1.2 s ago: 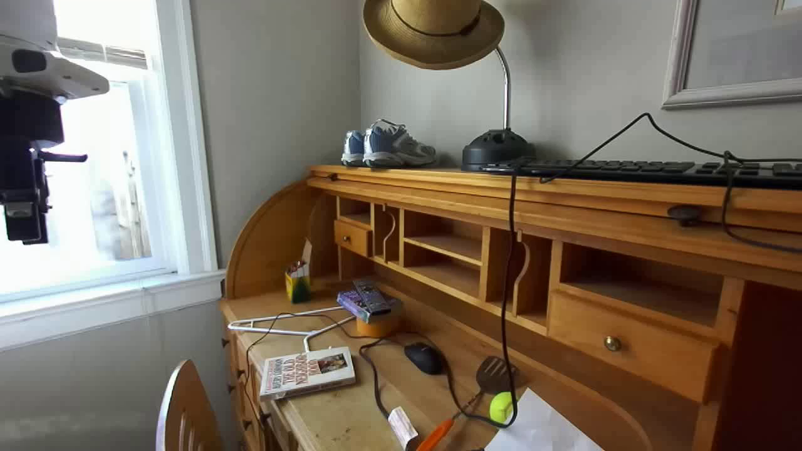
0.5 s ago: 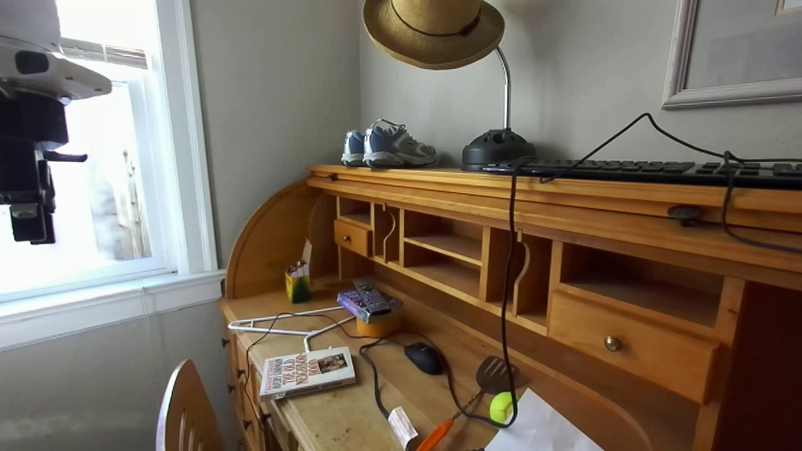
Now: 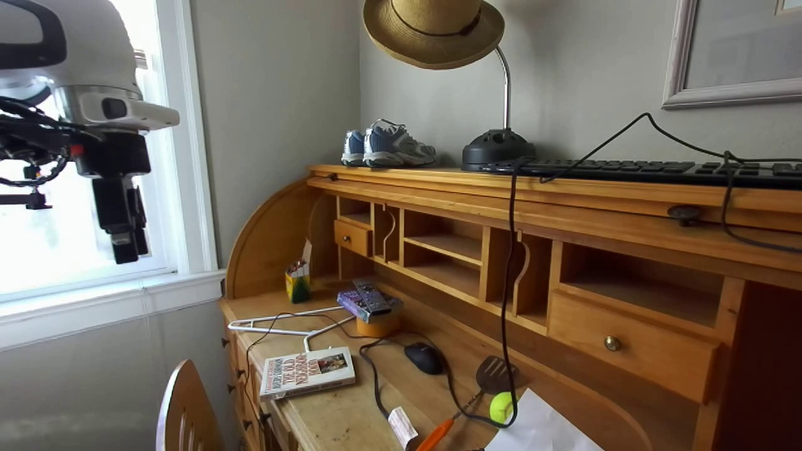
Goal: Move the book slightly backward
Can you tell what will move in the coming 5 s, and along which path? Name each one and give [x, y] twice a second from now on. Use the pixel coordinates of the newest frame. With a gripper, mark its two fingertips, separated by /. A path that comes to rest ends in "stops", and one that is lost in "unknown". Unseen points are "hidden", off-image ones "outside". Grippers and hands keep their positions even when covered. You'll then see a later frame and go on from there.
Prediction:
gripper: [129, 262]/[138, 257] [210, 287]/[211, 273] [257, 305]/[254, 289] [259, 306]/[257, 289] [285, 311]/[279, 295] [313, 332]/[309, 326] [337, 344]/[337, 343] [346, 355]/[346, 354] [353, 356]/[353, 356] stops

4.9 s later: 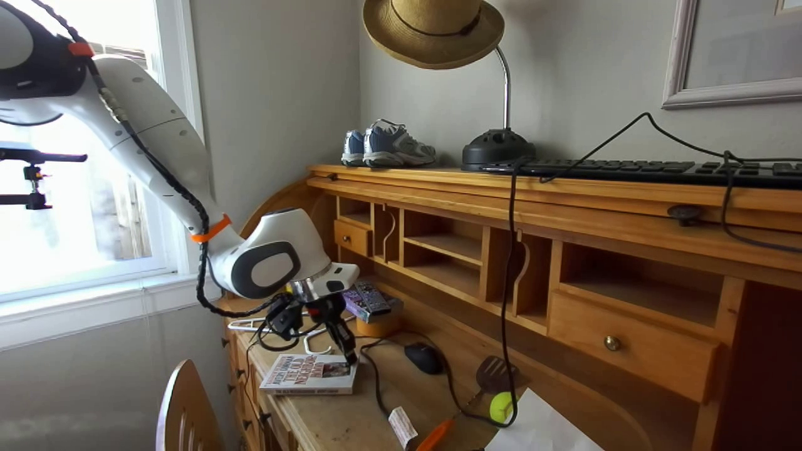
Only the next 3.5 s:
white book with red title: [309, 373] [300, 378] [296, 381] [292, 384] [289, 384] stops
gripper: [354, 362]/[354, 362] [345, 366]/[345, 366] [340, 373]/[340, 373] [336, 378]/[335, 378] [335, 379]/[334, 379] [331, 367]/[322, 357] [321, 348]/[309, 330] [254, 333]/[250, 314]

